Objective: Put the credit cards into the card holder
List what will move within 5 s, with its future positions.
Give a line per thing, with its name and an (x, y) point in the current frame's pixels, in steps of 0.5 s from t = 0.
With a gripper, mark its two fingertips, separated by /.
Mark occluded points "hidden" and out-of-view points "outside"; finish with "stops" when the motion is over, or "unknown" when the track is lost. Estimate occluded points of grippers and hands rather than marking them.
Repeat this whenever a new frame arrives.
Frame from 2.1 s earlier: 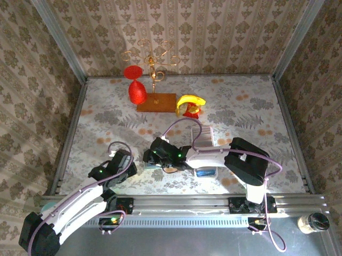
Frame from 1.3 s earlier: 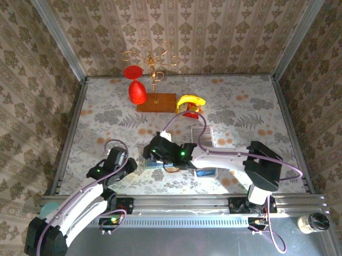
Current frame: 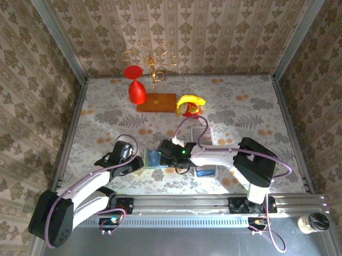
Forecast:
green card holder with clear sleeves: (160, 159) (161, 159) (161, 159) (163, 158) (165, 156) (165, 155) stops
robot's left gripper: (139, 163)/(142, 162) (140, 163)/(143, 162) (142, 162)/(143, 162) (146, 161)/(146, 161) (151, 159)/(151, 159) (145, 162)/(147, 161) (133, 159)/(134, 159) (125, 155)/(132, 151) (132, 144)/(142, 140) (138, 142)/(148, 139) (136, 143)/(145, 139)
robot's right gripper: (165, 160)/(175, 162) (163, 160)/(173, 162) (161, 161)/(171, 163) (155, 157)/(165, 160) (152, 154)/(161, 158) (153, 152)/(161, 157) (144, 145)/(152, 149) (144, 133)/(154, 134) (186, 152)/(189, 131) (207, 173)/(200, 155) (204, 172)/(197, 156)

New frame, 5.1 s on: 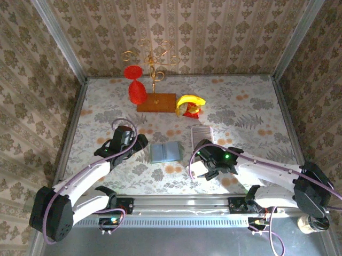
robot's left gripper: (136, 143)/(145, 139) (136, 145)/(144, 140) (135, 145)/(143, 140) (134, 145)/(143, 140) (135, 147)/(143, 142) (136, 148)/(143, 143) (138, 146)/(142, 144) (142, 148)/(144, 147) (147, 153)/(151, 151) stops
robot's right gripper: (205, 172)/(197, 156) (205, 171)/(200, 161) (206, 170)/(204, 165) (206, 170)/(204, 166) (205, 167)/(203, 165) (208, 168)/(208, 168) (182, 146)/(182, 146) (172, 145)/(172, 145) (168, 148)/(168, 148) (170, 148)/(170, 148) (172, 146)/(172, 146)

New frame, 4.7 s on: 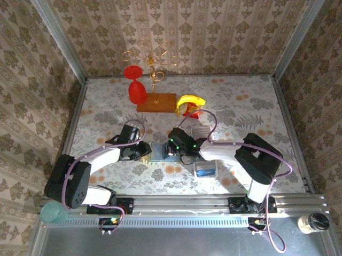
robot's right gripper: (170, 147)/(170, 147) (172, 146)/(172, 146) (172, 146)/(172, 146) (171, 145)/(171, 145) (170, 148)/(170, 148) (169, 149)/(169, 149) (168, 149)/(168, 149) (166, 149)/(168, 150) (167, 151)/(173, 152) stops

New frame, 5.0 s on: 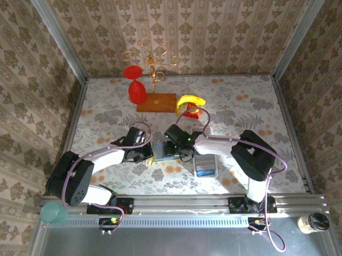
robot's right gripper: (167, 152)/(173, 152) (168, 151)/(175, 152) (169, 149)/(175, 149) (170, 148)/(174, 148) (168, 148)/(170, 148) (166, 149)/(168, 149) (164, 150)/(168, 150) (172, 150)/(179, 150) (174, 153)/(181, 154) (170, 153)/(179, 154) (163, 151)/(171, 153)

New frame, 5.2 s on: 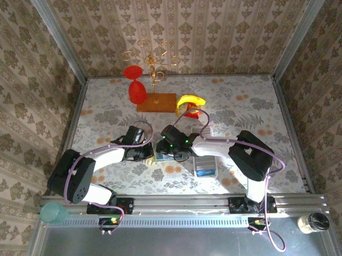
robot's left gripper: (153, 154)/(153, 154) (153, 154)/(153, 154) (153, 154)/(153, 154) (146, 156)/(149, 155) (142, 157)/(148, 155) stops
robot's right gripper: (160, 150)/(168, 152) (156, 150)/(163, 154) (152, 139)/(158, 143) (176, 136)/(185, 127) (208, 172)/(204, 154) (205, 172)/(200, 157) (204, 173)/(199, 159) (205, 171)/(202, 164) (205, 170)/(204, 168) (206, 170)/(206, 169) (195, 159)/(195, 159)

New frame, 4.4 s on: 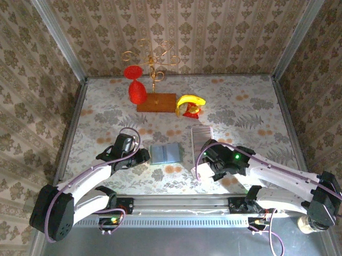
blue credit card: hidden hidden hidden (167, 153) (173, 151) (179, 149) hidden hidden (204, 173) hidden hidden
robot's right gripper: (206, 170)/(206, 169) (200, 163)/(200, 163) (173, 146)/(173, 146) (170, 149)/(170, 149) (168, 147)/(168, 147) (170, 146)/(170, 146) (208, 166)/(208, 166) (206, 170)/(206, 170) (205, 171)/(205, 171) (204, 169)/(202, 163) (206, 174)/(202, 158)

